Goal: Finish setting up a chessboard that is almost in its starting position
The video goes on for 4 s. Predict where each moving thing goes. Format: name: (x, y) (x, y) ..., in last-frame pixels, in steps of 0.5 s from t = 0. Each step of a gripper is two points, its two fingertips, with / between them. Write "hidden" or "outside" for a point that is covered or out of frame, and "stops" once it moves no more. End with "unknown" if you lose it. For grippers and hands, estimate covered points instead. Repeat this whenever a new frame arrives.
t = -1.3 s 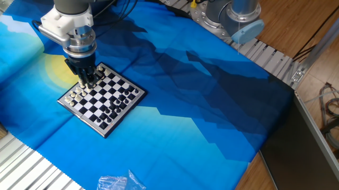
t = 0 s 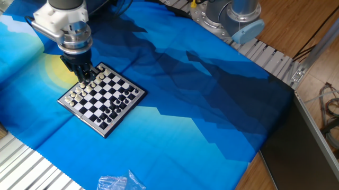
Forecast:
gripper: (88, 84)/(82, 81) (74, 73)/(73, 72) (53, 60)/(53, 60) (52, 64)/(52, 63) (54, 66)/(54, 66) (73, 71)/(73, 71) (93, 79)/(93, 78) (98, 83)/(98, 83) (100, 86)/(100, 86)

